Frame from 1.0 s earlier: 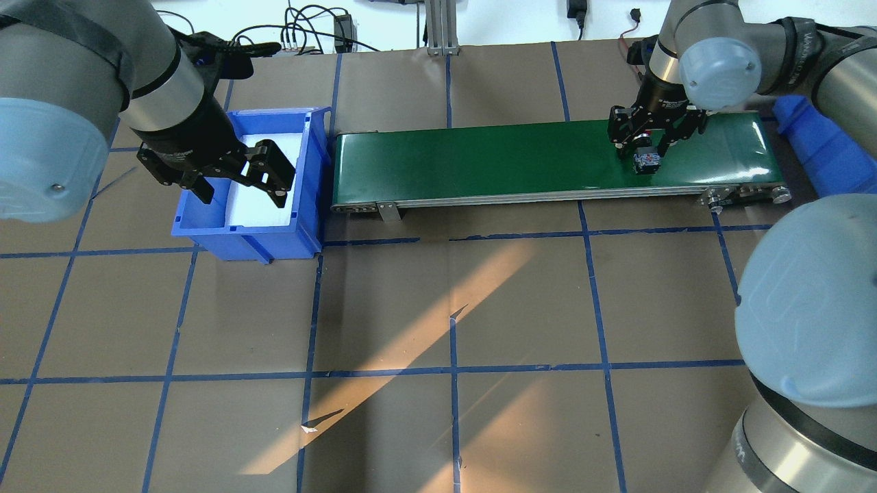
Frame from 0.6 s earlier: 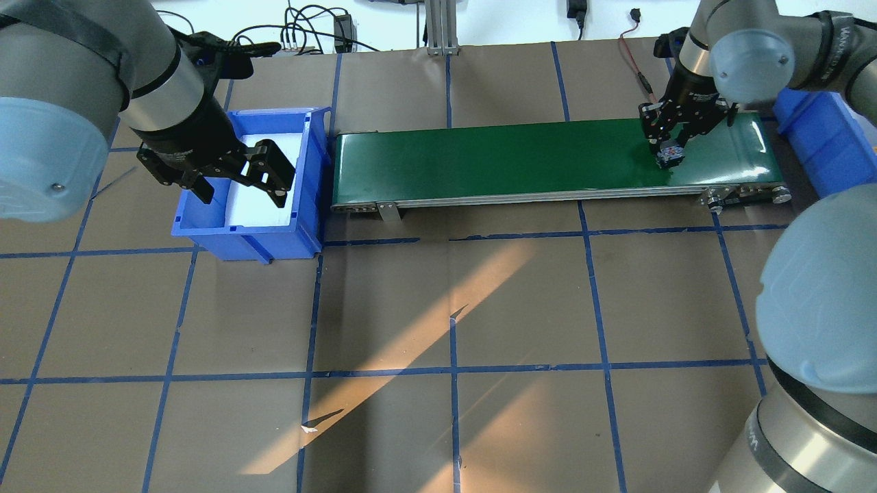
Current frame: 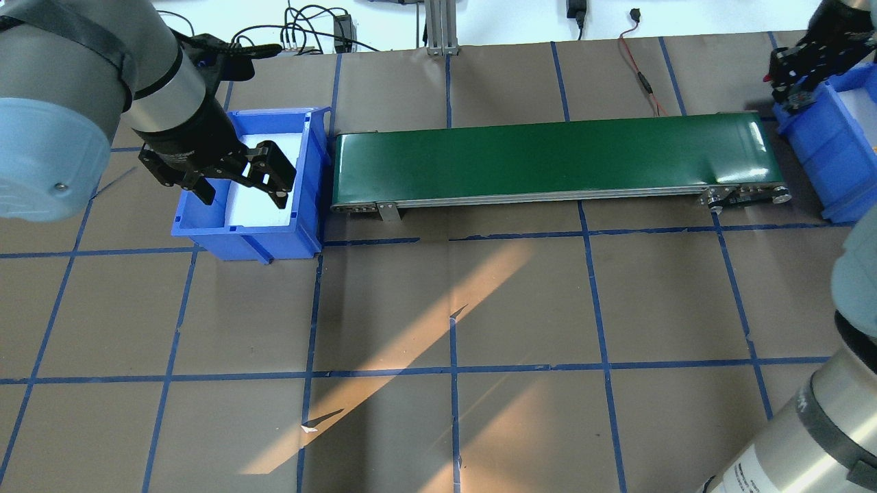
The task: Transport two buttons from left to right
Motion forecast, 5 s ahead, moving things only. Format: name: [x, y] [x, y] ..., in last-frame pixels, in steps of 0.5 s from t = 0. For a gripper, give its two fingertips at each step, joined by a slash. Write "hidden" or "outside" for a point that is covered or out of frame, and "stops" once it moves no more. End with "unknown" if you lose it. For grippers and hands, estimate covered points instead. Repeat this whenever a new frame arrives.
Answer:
black push button with red cap: [793, 93] hidden hidden [865, 112] [859, 116] stops
robot's right gripper: [782, 94]/[806, 90] outside outside [863, 115]/outside [856, 115]/outside outside [856, 93]/outside [710, 105]/[781, 102] [645, 114]/[715, 105] [619, 131]/[689, 125] [626, 141]/[701, 138]

